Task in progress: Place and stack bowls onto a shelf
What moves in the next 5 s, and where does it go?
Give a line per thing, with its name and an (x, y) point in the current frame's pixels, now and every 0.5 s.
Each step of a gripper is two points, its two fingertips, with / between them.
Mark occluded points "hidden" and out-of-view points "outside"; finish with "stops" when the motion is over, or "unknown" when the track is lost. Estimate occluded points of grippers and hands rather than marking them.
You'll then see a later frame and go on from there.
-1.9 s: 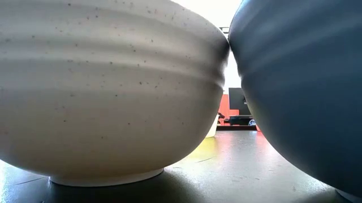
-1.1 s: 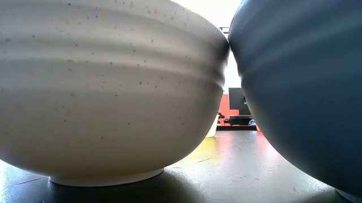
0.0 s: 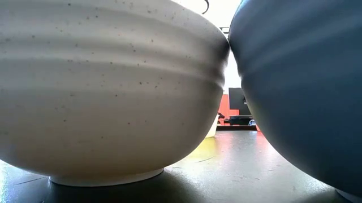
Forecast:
pale yellow bowl: (197, 120) hidden hidden (175, 24) hidden hidden hidden hidden hidden hidden hidden

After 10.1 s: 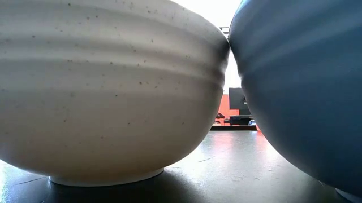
green bowl: hidden (255, 68) (240, 35) (231, 22) (224, 12) (221, 12) (222, 17) (215, 14) hidden hidden hidden
black robot gripper: outside outside outside outside (180, 14)/(189, 8) (179, 13)/(188, 7) (182, 14)/(193, 8) (207, 13)/(242, 15) (223, 26)/(254, 28) (229, 44)/(259, 45) (232, 56)/(261, 56)

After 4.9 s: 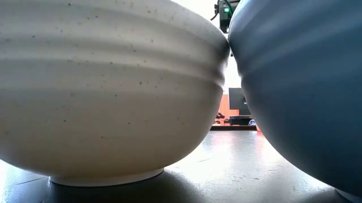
orange bowl: (270, 120) (270, 120) (270, 120) (270, 120) (271, 120) (271, 120) hidden (251, 53) (241, 11) (233, 1) (225, 0)
black robot gripper: (232, 55)/(261, 55) (232, 56)/(261, 56) (235, 63)/(263, 63) outside outside outside outside outside outside outside outside

